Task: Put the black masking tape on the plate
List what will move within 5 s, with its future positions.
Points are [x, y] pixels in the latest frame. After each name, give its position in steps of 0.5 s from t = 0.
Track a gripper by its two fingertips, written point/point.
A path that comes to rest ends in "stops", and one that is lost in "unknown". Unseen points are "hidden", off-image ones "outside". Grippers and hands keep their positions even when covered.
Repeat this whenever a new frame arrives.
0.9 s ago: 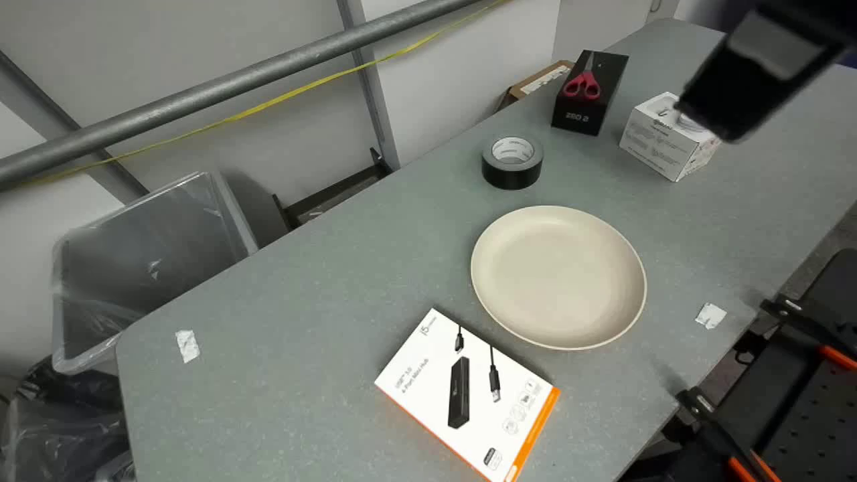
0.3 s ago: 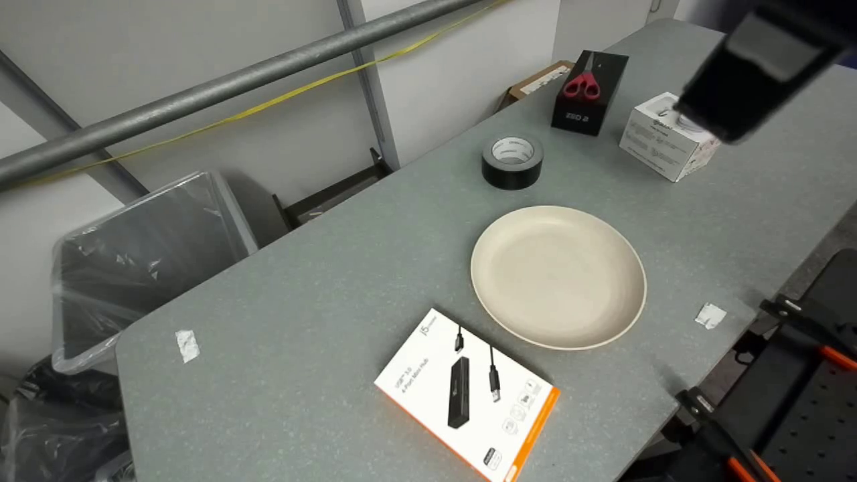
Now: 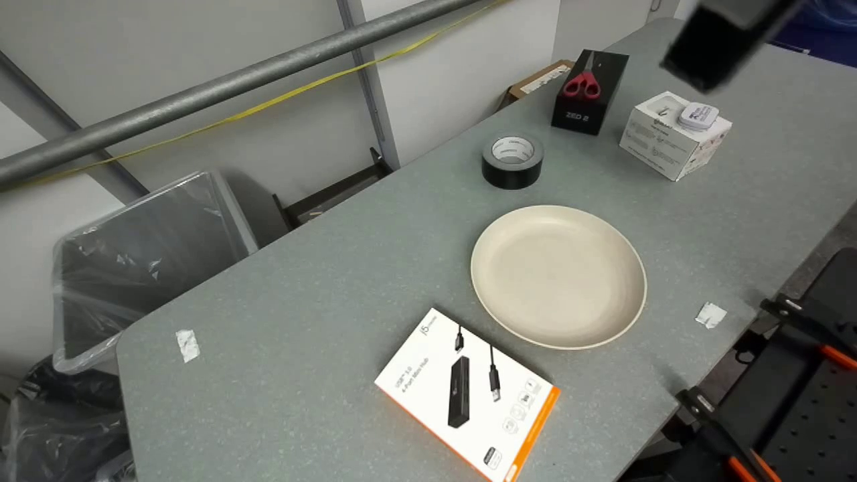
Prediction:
black tape roll: [512, 162] [512, 162] [512, 162] [512, 162] [512, 162] [512, 162] [512, 162] [511, 162] [510, 157] [510, 145] [528, 166]
black robot gripper: [669, 66]/[702, 90] [605, 32]/[715, 3] [588, 33]/[690, 7] [553, 60]/[638, 42] [518, 87]/[586, 77] [496, 114]/[553, 107] [483, 140]/[534, 135] [479, 163]/[520, 158] [478, 156]/[501, 153] [479, 145]/[493, 142] [494, 172]/[509, 168]

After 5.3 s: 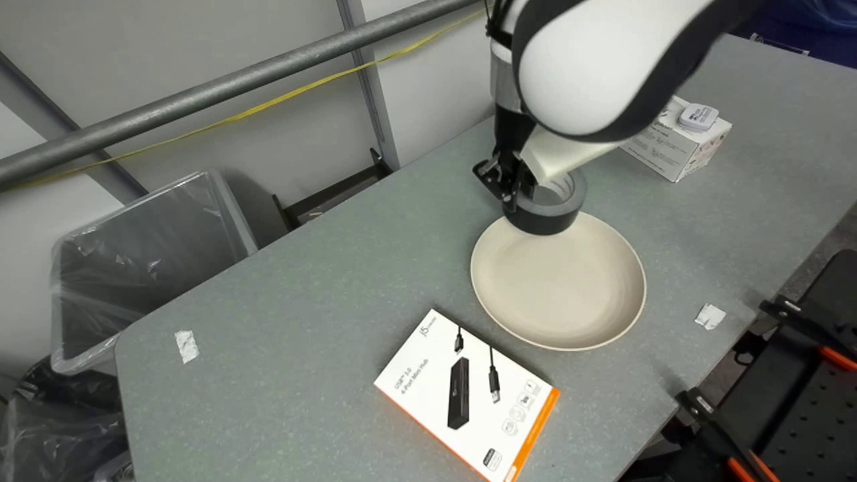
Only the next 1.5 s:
black tape roll: [545, 195] [557, 272] [550, 278] [546, 277]
black robot gripper: [509, 206]/[524, 202] [521, 283]/[534, 278] [515, 292]/[532, 284] [501, 289]/[542, 269]

